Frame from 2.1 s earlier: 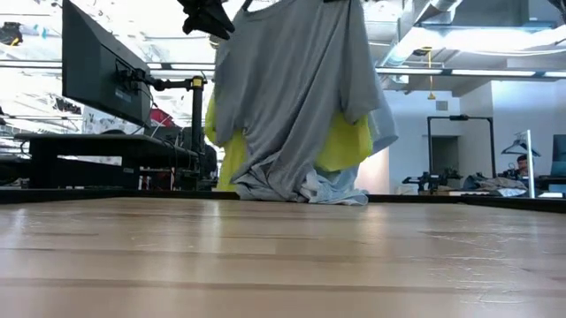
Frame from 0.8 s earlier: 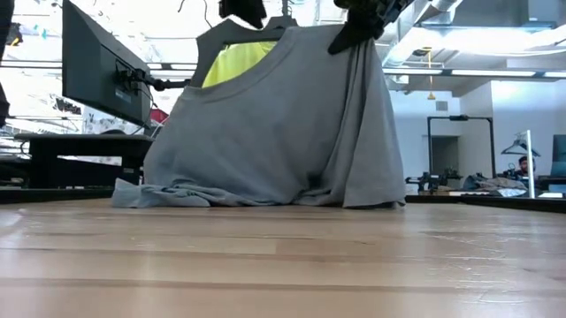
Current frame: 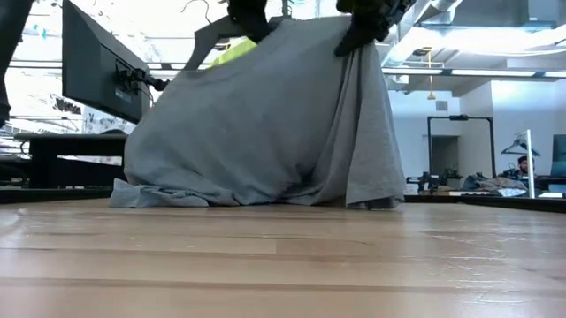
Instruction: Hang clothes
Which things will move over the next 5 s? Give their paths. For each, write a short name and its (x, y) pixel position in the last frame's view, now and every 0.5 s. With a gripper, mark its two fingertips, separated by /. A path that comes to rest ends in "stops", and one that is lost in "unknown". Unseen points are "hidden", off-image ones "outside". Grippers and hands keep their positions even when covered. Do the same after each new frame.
gray t-shirt: (272, 124) (252, 125) (314, 168) (337, 171) (342, 168) (349, 169) (349, 166) (314, 159) (302, 190) stops
black hanger: (228, 64) (202, 67) (210, 31) (216, 20) (96, 78) (55, 128) (44, 150) (44, 170) stops
robot's left gripper: (268, 49)/(269, 46) (245, 51)/(245, 48) (220, 6)/(220, 6) (221, 2)/(221, 1) (155, 49)/(155, 49) (84, 124)/(89, 121) (154, 83)/(160, 75) (186, 87)/(191, 81) (201, 82)/(205, 77) (205, 89)/(209, 85) (198, 94)/(202, 90)
robot's right gripper: (336, 56)/(335, 61) (353, 82)/(353, 82) (378, 124)/(378, 124) (380, 120)/(380, 120) (384, 103)/(384, 105) (376, 98)/(375, 102) (354, 89)/(354, 93) (339, 61)/(344, 76) (366, 85)/(374, 94) (343, 26)/(350, 29) (322, 55)/(329, 58)

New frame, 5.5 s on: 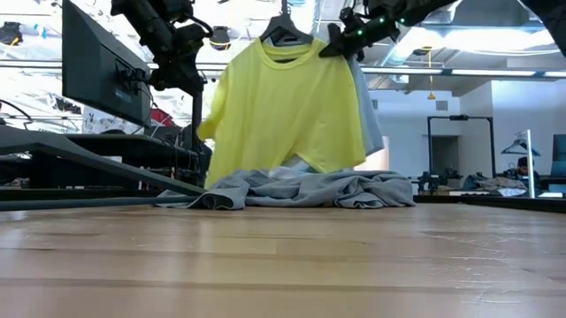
yellow t-shirt: (281, 114) (282, 110) (277, 106) (271, 105) (272, 107) (271, 106) (270, 107) (273, 106) (264, 107) (266, 109) (301, 126)
black hanger: (46, 170) (46, 170) (46, 170) (48, 173) (54, 194) (58, 207) stops
black hanger: (285, 42) (277, 45) (267, 46) (255, 47) (250, 54) (248, 53) (247, 53) (245, 53) (229, 49) (218, 28) (234, 13)
robot's left gripper: (198, 94)/(201, 90) (198, 94)/(201, 91) (209, 47)/(212, 43) (251, 5)/outside (263, 15)/(266, 12) (266, 18)/(268, 16) (267, 19)/(269, 19) (269, 33)/(270, 32) (256, 28)/(256, 28) (222, 5)/(221, 4) outside
robot's right gripper: (319, 54)/(320, 54) (319, 34)/(320, 35) (314, 18)/(314, 18) (309, 16)/(310, 17) (306, 17)/(307, 18) (308, 18)/(308, 19) (308, 18)/(308, 19) (309, 18)/(309, 21) (321, 39)/(321, 39) (343, 39)/(343, 39) (333, 44)/(333, 44)

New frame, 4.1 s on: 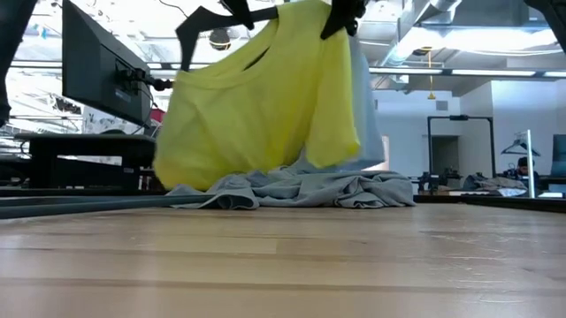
yellow t-shirt: (261, 107) (267, 109) (306, 130) (323, 146) (323, 143) (323, 141) (323, 156) (312, 174) (305, 179) stops
black hanger: (225, 49) (216, 23) (234, 13) hidden (102, 56) (83, 156) (88, 198) stops
robot's left gripper: (250, 28)/(250, 28) outside outside outside (142, 51)/(143, 47) (120, 114)/(132, 102) (211, 62)/(218, 48) (226, 53)/(231, 41) (227, 15)/(231, 5) (223, 30)/(226, 24) (223, 39)/(227, 33)
robot's right gripper: (324, 39)/(324, 39) (346, 40)/(346, 40) (338, 56)/(338, 56) (350, 76)/(350, 76) (342, 71)/(342, 71) (342, 71)/(342, 71) (354, 80)/(354, 82) (358, 66)/(358, 82) (298, 16)/(299, 27) (334, 7)/(340, 12) (324, 34)/(329, 39)

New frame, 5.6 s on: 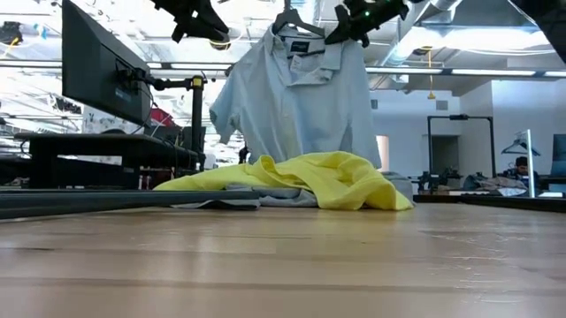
light blue collared shirt: (301, 110) (287, 108) (273, 107) (265, 110) (262, 116) (263, 119) (264, 122) (265, 123) (265, 123) (264, 122) (262, 119)
black hanger: (295, 39) (279, 35) (263, 31) (254, 35) (250, 43) (245, 51) (239, 60) (240, 65) (240, 67) (236, 64) (231, 60)
robot's left gripper: (224, 38)/(228, 32) (223, 37)/(228, 30) (228, 5)/outside outside (258, 0)/outside outside (270, 6)/(272, 4) (262, 37)/(262, 35) (264, 36)/(264, 35) (264, 51)/(264, 51) (248, 48)/(248, 48)
robot's right gripper: (325, 43)/(326, 44) (319, 27)/(320, 27) (307, 26)/(308, 27) (296, 26)/(296, 27) (304, 37)/(304, 38) (308, 60)/(308, 61) (300, 50)/(300, 51) (300, 50)/(300, 51) (299, 48)/(299, 49) (299, 48)/(299, 49) (318, 59)/(318, 61)

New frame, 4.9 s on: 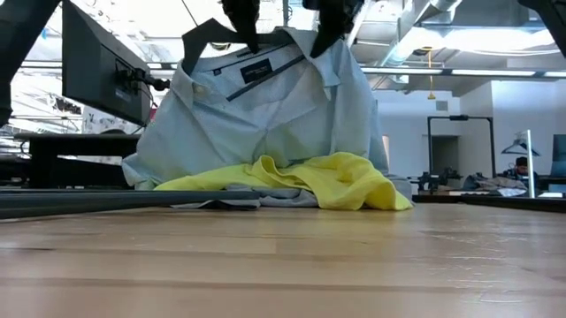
light blue collared shirt: (262, 122) (262, 108) (258, 110) (256, 111) (266, 113) (289, 116) (297, 132) (301, 151) (304, 170) stops
black hanger: (232, 64) (230, 46) (219, 43) (214, 43) (217, 45) (224, 48) (223, 44) (220, 38) (217, 32) (200, 73) (191, 88)
robot's left gripper: (252, 52)/(252, 51) (251, 29)/(251, 29) (239, 28)/(239, 27) (240, 26)/(239, 26) (239, 26)/(239, 25) (238, 28)/(237, 27) outside outside (234, 0)/outside (216, 51)/(216, 50) (216, 70)/(216, 69)
robot's right gripper: (315, 59)/(315, 60) (327, 29)/(327, 31) (345, 38)/(345, 43) (335, 33)/(335, 42) (342, 60)/(342, 60) (377, 51)/(377, 51) (350, 45)/(350, 45) (353, 54)/(353, 56) (330, 39)/(332, 43) (307, 14)/(313, 28) (283, 26)/(284, 39)

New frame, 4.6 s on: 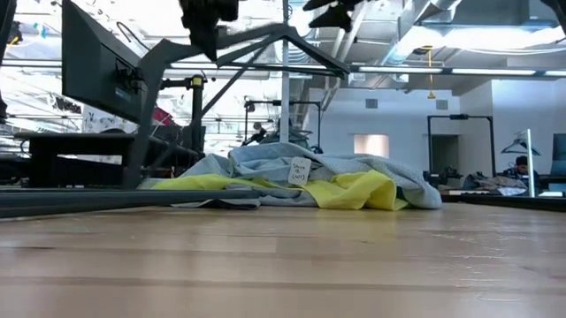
black hanger: (196, 84) (190, 89) (193, 91) (199, 95) (218, 103) (233, 109) stops
robot's left gripper: (213, 60)/(213, 59) (216, 70)/(216, 69) (216, 70)/(216, 69) (218, 77)/(217, 73) (224, 55)/(224, 54) (212, 55)/(210, 57) (205, 61)/(201, 63) (198, 72)/(194, 75) (186, 78)/(185, 78) (193, 69)/(193, 69) (189, 73)/(190, 72)
robot's right gripper: (304, 12)/(309, 26) (279, 32)/(280, 45) (278, 49)/(279, 58) (280, 58)/(280, 60) (295, 71)/(295, 72) (315, 84)/(315, 85) stops

